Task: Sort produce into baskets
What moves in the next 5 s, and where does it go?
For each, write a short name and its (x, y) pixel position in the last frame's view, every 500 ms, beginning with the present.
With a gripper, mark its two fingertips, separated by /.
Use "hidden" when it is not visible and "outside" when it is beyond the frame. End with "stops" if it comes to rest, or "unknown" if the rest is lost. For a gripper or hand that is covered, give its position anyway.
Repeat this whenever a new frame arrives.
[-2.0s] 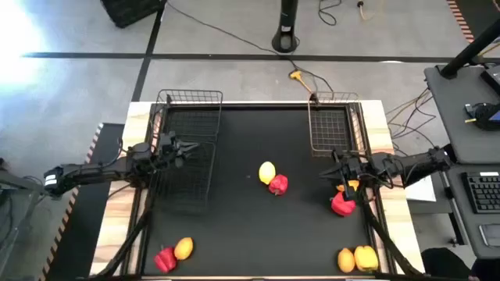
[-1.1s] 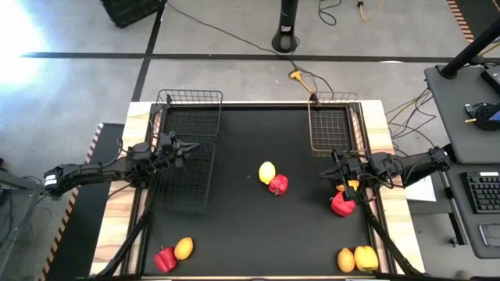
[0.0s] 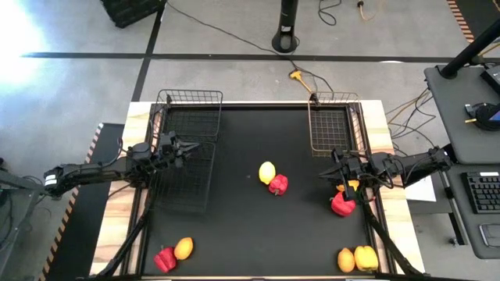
left gripper: (199, 145)/(198, 143) (199, 145)/(198, 143) (196, 142)/(192, 139) (185, 130)/(166, 122) (187, 144)/(170, 125) (193, 181)/(174, 154) (198, 218)/(178, 184) (201, 251)/(182, 213) (191, 268)/(186, 237) (177, 262)/(192, 240) (174, 253)/(198, 245)

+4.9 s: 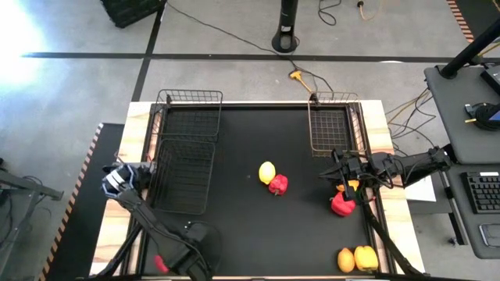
orange lemon: hidden hidden hidden hidden (205, 245) (196, 200) (188, 163) hidden hidden hidden hidden
left gripper: (174, 254)/(198, 244) (173, 249)/(196, 249) (181, 247)/(202, 249) (189, 246)/(207, 249) (197, 244)/(212, 249) (192, 204)/(203, 198) (187, 171)/(193, 155) (185, 176)/(190, 160) (185, 182)/(190, 165) (186, 184)/(192, 164) (187, 185)/(195, 162)

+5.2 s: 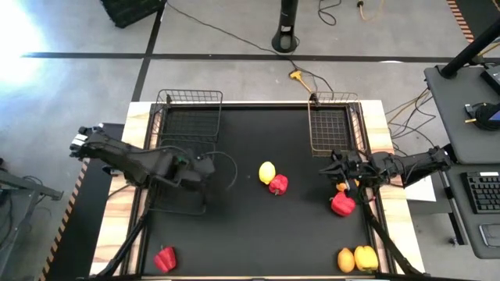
orange lemon: (346, 260) (346, 260) (346, 260) hidden hidden hidden hidden hidden hidden hidden (268, 218)
left gripper: (187, 186)/(196, 161) (208, 205)/(219, 181) (237, 221)/(243, 194) (244, 227)/(241, 199) (243, 230)/(237, 201) (243, 231)/(235, 201) (243, 230)/(235, 200) (243, 229)/(236, 199) (239, 231)/(234, 202) (229, 238)/(229, 209) (222, 243)/(227, 215)
right gripper: (319, 173)/(319, 171) (324, 185)/(324, 178) (320, 228)/(317, 212) (332, 255)/(330, 237) (337, 266)/(339, 246) (340, 271)/(344, 250) (342, 272)/(346, 250) (344, 270)/(346, 250) (330, 261)/(331, 244) (295, 242)/(297, 226) (267, 227)/(268, 210)

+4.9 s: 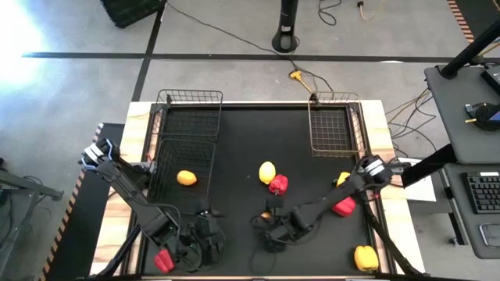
left gripper: (221, 244)/(226, 215) (228, 239)/(231, 212) (237, 235)/(241, 211) (250, 231)/(255, 207) (252, 231)/(260, 207) (255, 231)/(265, 207) (256, 231)/(268, 209) (258, 232)/(270, 210) stops
right gripper: (267, 227)/(269, 211) (266, 226)/(267, 208) (273, 237)/(273, 214) (290, 241)/(291, 219) (295, 243)/(296, 221) (300, 245)/(301, 223) stops

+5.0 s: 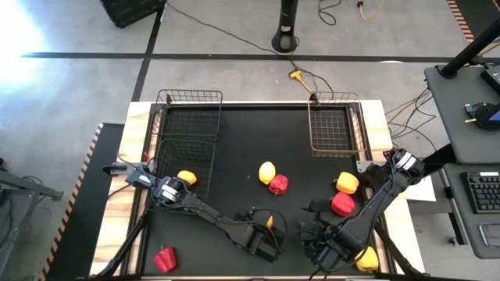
orange lemon: (266, 222) (264, 222) hidden (212, 166) hidden (184, 165) (181, 167) (185, 170) hidden (181, 168) hidden
left gripper: (259, 230)/(270, 213) (259, 230)/(268, 214) (247, 223)/(257, 208) (220, 192)/(230, 178) (192, 170)/(198, 155) (185, 172)/(187, 155) (181, 174)/(183, 158) (185, 177)/(186, 160) (185, 177)/(187, 160) (184, 177)/(185, 159) (185, 177)/(187, 155)

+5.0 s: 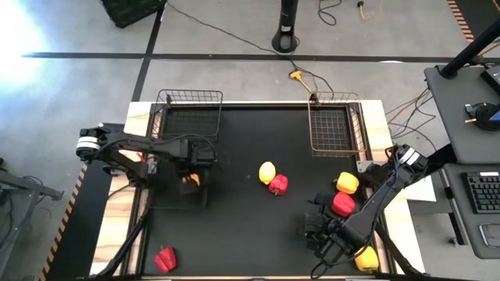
orange lemon: (190, 180) (180, 182) (179, 182) (178, 183) (178, 183) (178, 183) (178, 183) (178, 183) (178, 183) hidden hidden
yellow lemon: (267, 173) (267, 173) (267, 173) (267, 173) hidden hidden hidden hidden hidden (237, 177) (200, 166)
left gripper: (185, 177)/(187, 155) (191, 169)/(194, 146) (225, 179)/(230, 155) (252, 185)/(259, 160) (262, 185)/(268, 160) (263, 186)/(270, 161) (263, 185)/(270, 162) (262, 183)/(269, 165) (258, 183)/(264, 167) (237, 185)/(245, 170) (196, 174)/(205, 160)
right gripper: (301, 235)/(304, 213) (292, 227)/(296, 206) (297, 218)/(304, 198) (302, 215)/(310, 196) (305, 220)/(313, 201) (306, 222)/(314, 203) (306, 223)/(314, 205) (306, 223)/(314, 205) (306, 223)/(314, 205) (307, 224)/(315, 205) (314, 229)/(320, 209)

